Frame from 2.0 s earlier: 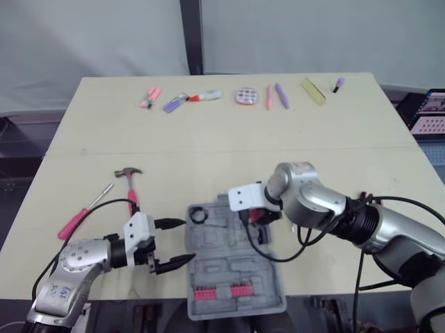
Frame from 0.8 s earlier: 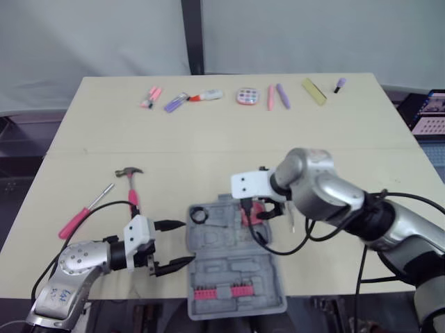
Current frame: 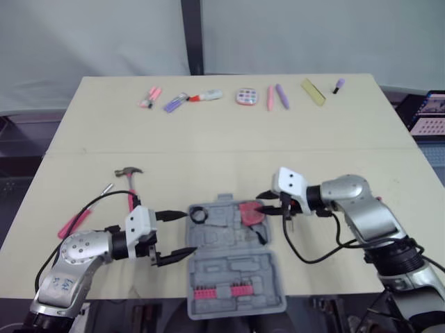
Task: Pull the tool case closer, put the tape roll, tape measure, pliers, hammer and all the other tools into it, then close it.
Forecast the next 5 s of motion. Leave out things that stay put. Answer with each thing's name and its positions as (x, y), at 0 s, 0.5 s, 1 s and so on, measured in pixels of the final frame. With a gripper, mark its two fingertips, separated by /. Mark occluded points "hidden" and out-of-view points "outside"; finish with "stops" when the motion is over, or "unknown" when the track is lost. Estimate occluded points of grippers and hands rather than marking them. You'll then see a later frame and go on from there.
left gripper: (188, 214)/(197, 248) (187, 215)/(196, 249) (185, 216)/(194, 249) (185, 217)/(194, 250) (185, 217)/(194, 250) (167, 230)/(181, 259) (153, 249)/(171, 276) (166, 235)/(180, 268) (194, 228)/(199, 267) (203, 225)/(206, 265) (202, 225)/(207, 265)
right gripper: (254, 210)/(255, 198) (251, 215)/(252, 204) (250, 217)/(251, 206) (250, 217)/(252, 206) (252, 219)/(254, 208) (280, 245)/(292, 228) (294, 273)/(311, 250) (301, 257)/(322, 239) (340, 242)/(373, 237) (358, 238)/(390, 234) (359, 238)/(386, 230)

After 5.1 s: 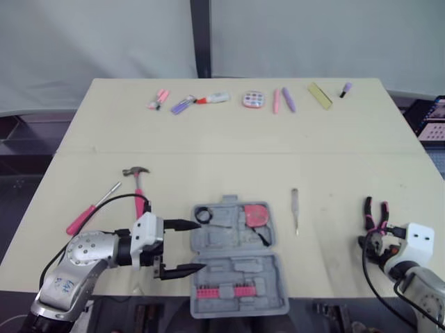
pink and black pliers: (375, 225) (374, 224) (371, 220) (343, 218) (279, 219) (242, 228) (228, 234) (222, 236) stops
left gripper: (202, 225)/(207, 265) (201, 225)/(206, 264) (201, 225)/(206, 264) (194, 224)/(201, 262) (179, 224)/(189, 259) (167, 227)/(179, 261) (157, 230)/(171, 263) (155, 231)/(169, 264) (156, 232)/(171, 264) (157, 232)/(172, 265) (160, 230)/(175, 263)
right gripper: (358, 238)/(385, 229) (360, 235)/(381, 226) (364, 233)/(377, 223) (341, 229)/(351, 221) (289, 225)/(294, 219) (258, 231)/(260, 225) (245, 237)/(246, 230) (238, 238)/(238, 231) (234, 238)/(235, 231) (236, 248)/(235, 228) (220, 234)/(220, 229)

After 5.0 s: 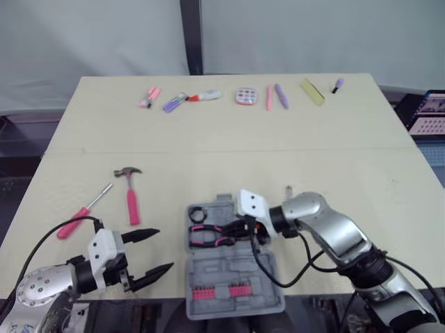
left gripper: (160, 230)/(175, 263) (161, 229)/(175, 262) (162, 228)/(176, 261) (162, 229)/(176, 261) (163, 229)/(177, 261) (165, 220)/(180, 250) (156, 236)/(175, 262) (149, 244)/(169, 269) (154, 243)/(170, 263) (172, 246)/(172, 248) (184, 248)/(184, 250)
right gripper: (220, 234)/(220, 229) (220, 236)/(220, 231) (220, 238)/(220, 234) (219, 239)/(219, 235) (218, 240)/(218, 237) (222, 233)/(222, 230) (288, 249)/(289, 247) (295, 276)/(307, 251) (296, 269)/(306, 250) (289, 248)/(289, 246) (279, 248)/(280, 246)

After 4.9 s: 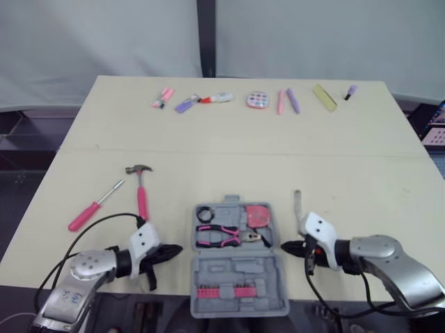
pink tape measure: (257, 216) (257, 216) (257, 213) (258, 211) (261, 206) (260, 203) (261, 199) (261, 196) stops
pink and black pliers: (225, 237) (225, 237) (226, 233) (227, 230) (230, 224) (230, 221) (231, 215) (232, 212) stops
grey tool case: (238, 259) (238, 259) (238, 255) (238, 252) (239, 245) (240, 240) (240, 234) (239, 231) stops
left gripper: (183, 247)/(183, 249) (191, 253)/(191, 255) (195, 248)/(195, 250) (200, 243)/(200, 246) (204, 237)/(204, 238) (205, 234)/(205, 235) (206, 227)/(206, 229) (206, 224)/(206, 225) stops
right gripper: (280, 247)/(281, 245) (274, 250)/(275, 248) (272, 248)/(273, 246) (270, 245)/(270, 243) (272, 240)/(272, 239) (271, 236)/(271, 234) (272, 231)/(272, 229) (272, 228)/(272, 227) stops

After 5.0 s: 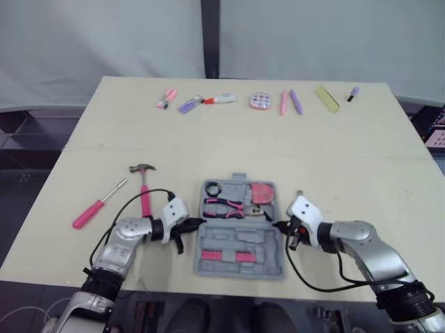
left gripper: (207, 221)/(207, 222) (202, 221)/(202, 222) (177, 224)/(180, 230) (146, 251)/(164, 274) (148, 253)/(167, 283) (159, 249)/(175, 283) (180, 229)/(192, 267) (181, 218)/(194, 252) (178, 218)/(192, 250) (175, 220)/(190, 251) (173, 220)/(189, 251)
right gripper: (272, 225)/(272, 224) (283, 228)/(283, 226) (296, 235)/(298, 230) (296, 272)/(308, 250) (295, 281)/(307, 255) (294, 283)/(305, 255) (298, 262)/(317, 240) (301, 229)/(327, 219) (292, 218)/(317, 208) (284, 213)/(305, 201) (291, 212)/(299, 205)

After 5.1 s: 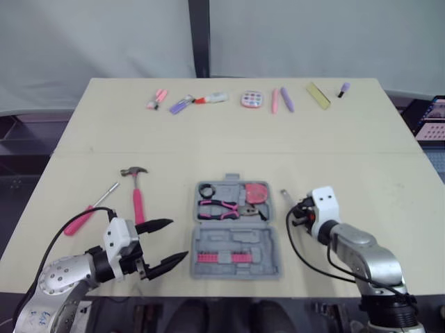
clear tester screwdriver: (295, 209) (288, 192) (247, 214) (234, 223) (223, 230) (219, 231) stops
left gripper: (173, 221)/(188, 251) (143, 221)/(161, 248) (140, 228)/(158, 255) (144, 229)/(161, 257) (147, 230)/(164, 258) (146, 231)/(164, 259) (145, 232)/(163, 259) (145, 232)/(163, 259) (147, 232)/(165, 260) stops
right gripper: (293, 212)/(298, 207) (288, 197)/(293, 191) (248, 219)/(250, 214) (236, 226)/(238, 221) (226, 232)/(227, 227) (222, 233)/(223, 228) (218, 234)/(219, 229) (218, 234)/(218, 229) (218, 234)/(218, 229) (218, 238)/(218, 225) (218, 224)/(218, 219)

